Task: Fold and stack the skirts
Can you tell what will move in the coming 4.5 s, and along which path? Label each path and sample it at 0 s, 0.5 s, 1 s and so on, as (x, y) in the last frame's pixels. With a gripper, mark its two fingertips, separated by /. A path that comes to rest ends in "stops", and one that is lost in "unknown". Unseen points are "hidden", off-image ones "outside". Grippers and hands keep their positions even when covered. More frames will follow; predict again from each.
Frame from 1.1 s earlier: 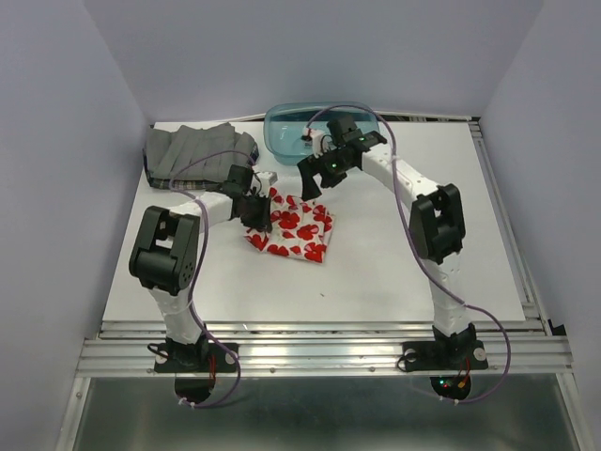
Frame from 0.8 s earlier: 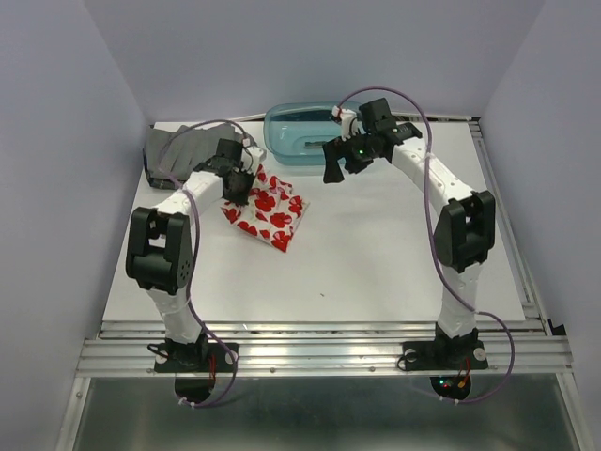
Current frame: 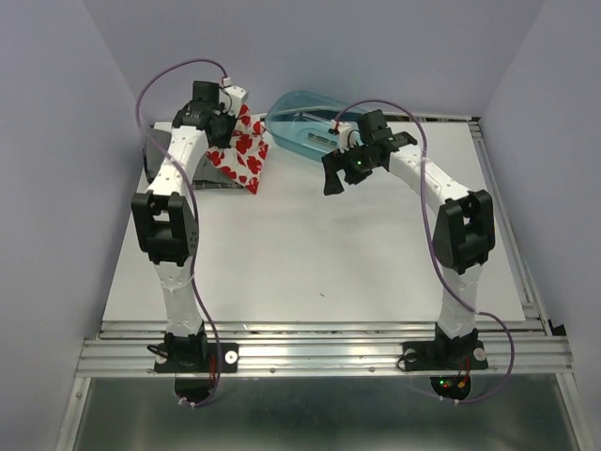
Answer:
white skirt with red flowers: (239, 152) (221, 138) (212, 139) (204, 141) stops
translucent blue plastic bin: (320, 130) (319, 130) (319, 130) (319, 130) (319, 130) (319, 131) (321, 135) (330, 136) (335, 137) (336, 137)
robot's left gripper: (228, 142)/(229, 142) (209, 129)/(210, 129) (188, 141)/(189, 141) (174, 143)/(190, 147) (130, 106)/(162, 114) (147, 113)/(179, 119) (160, 127)/(190, 131) (163, 127)/(192, 131) (174, 136)/(202, 141) (246, 163)/(269, 178)
robot's right gripper: (325, 192)/(344, 181) (325, 192)/(343, 181) (327, 194)/(346, 181) (331, 191)/(351, 177) (338, 184)/(358, 167) (327, 154)/(345, 134) (336, 166)/(352, 147) (373, 144)/(391, 125) (359, 106)/(384, 87) (359, 158)/(385, 145)

